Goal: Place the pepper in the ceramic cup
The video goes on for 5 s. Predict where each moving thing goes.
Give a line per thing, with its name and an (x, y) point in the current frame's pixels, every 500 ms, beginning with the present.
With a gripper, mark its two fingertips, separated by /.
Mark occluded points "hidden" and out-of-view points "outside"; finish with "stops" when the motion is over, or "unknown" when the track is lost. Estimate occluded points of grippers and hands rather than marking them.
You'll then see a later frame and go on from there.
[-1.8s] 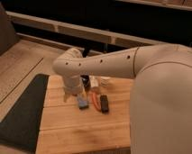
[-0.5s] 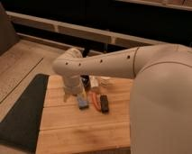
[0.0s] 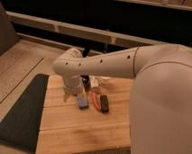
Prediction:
robot's right gripper: (67, 101)/(85, 99) (67, 101)/(85, 99) (72, 95)/(90, 92) (79, 87)/(96, 86) (81, 87)/(98, 86) (86, 90)/(102, 89) (88, 93)/(103, 92) (88, 93)/(103, 92) (85, 95)/(100, 93) (85, 96)/(99, 92) (85, 94)/(99, 90)

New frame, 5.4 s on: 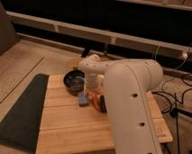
red chili pepper: (95, 102) (95, 103) (95, 102) (95, 102) (95, 102) (95, 101) (94, 93) (94, 84) (98, 77) (101, 67) (99, 63)
robot's right gripper: (86, 95)/(100, 92) (94, 95)/(108, 93) (92, 94)/(105, 90) (87, 96)/(101, 92) (89, 97)/(98, 94) (94, 95)/(95, 95) (88, 86)/(89, 85) (92, 74)/(94, 74) (93, 72)/(95, 72) (100, 55)/(101, 55) (95, 56)/(96, 56)

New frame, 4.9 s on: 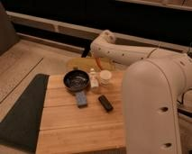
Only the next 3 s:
red chili pepper: (99, 62) (100, 66) (102, 69) (103, 70) (103, 72) (103, 73) (104, 74)
robot's right gripper: (95, 55)/(96, 55) (96, 60)/(97, 60) (98, 62)/(99, 61) (100, 63)/(101, 63) (99, 65)/(101, 64) (96, 67)/(106, 65) (95, 68)/(108, 66)

